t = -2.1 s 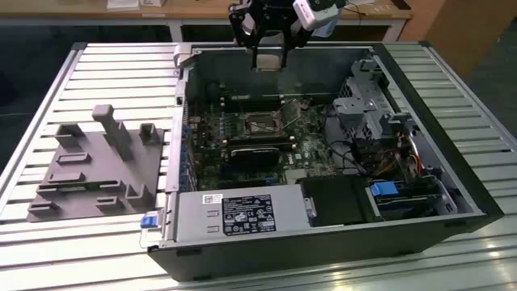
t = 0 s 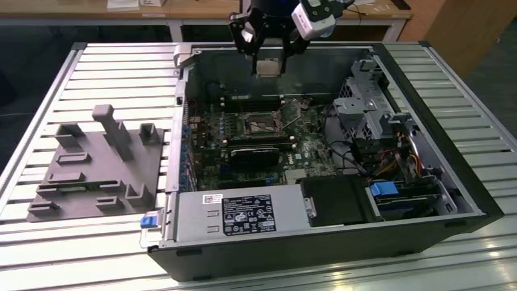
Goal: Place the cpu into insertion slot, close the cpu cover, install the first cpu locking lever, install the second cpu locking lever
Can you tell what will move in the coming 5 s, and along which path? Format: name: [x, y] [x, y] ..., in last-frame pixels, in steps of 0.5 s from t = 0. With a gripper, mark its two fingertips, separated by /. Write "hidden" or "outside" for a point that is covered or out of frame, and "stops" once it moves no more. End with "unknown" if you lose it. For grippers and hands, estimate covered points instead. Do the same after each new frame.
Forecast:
silver square CPU: [268, 68] [268, 71] [268, 74] [268, 78] [268, 82] [268, 85] [267, 88] [267, 92] [267, 94] [266, 96] [266, 98]
gripper: [280, 76]/[257, 76] [280, 79]/[257, 79] [280, 81]/[258, 82] [280, 84]/[258, 85] [279, 88]/[257, 89] [279, 91]/[257, 92] [278, 94]/[257, 95] [278, 96]/[256, 97] [278, 99]/[256, 100] [277, 101]/[256, 101] [278, 104]/[257, 103]

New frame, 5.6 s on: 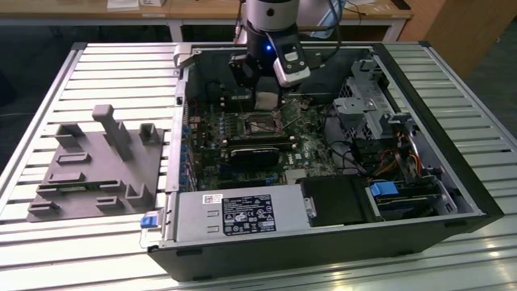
silver square CPU: [266, 101] [266, 103] [266, 104] [267, 105] [267, 107] [267, 108] [267, 109] stops
gripper: [278, 106]/[257, 104] [278, 109]/[258, 106] [279, 111]/[259, 107] [279, 113]/[259, 107] [279, 115]/[260, 108] [279, 117]/[261, 109] [278, 118]/[262, 109] [278, 120]/[263, 109] [278, 121]/[263, 110] stops

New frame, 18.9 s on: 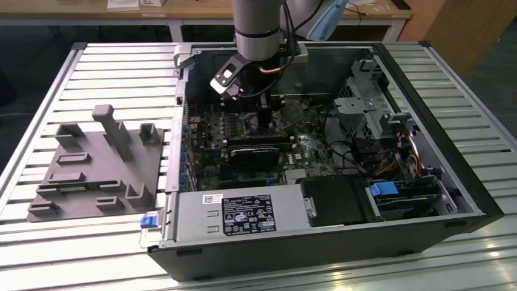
gripper: [264, 131]/[262, 116] [264, 131]/[262, 116] [264, 129]/[262, 120] [263, 126]/[263, 122] [263, 124]/[263, 124] [263, 124]/[263, 124] [263, 122]/[263, 122] [264, 118]/[264, 118] [264, 114]/[264, 114] stops

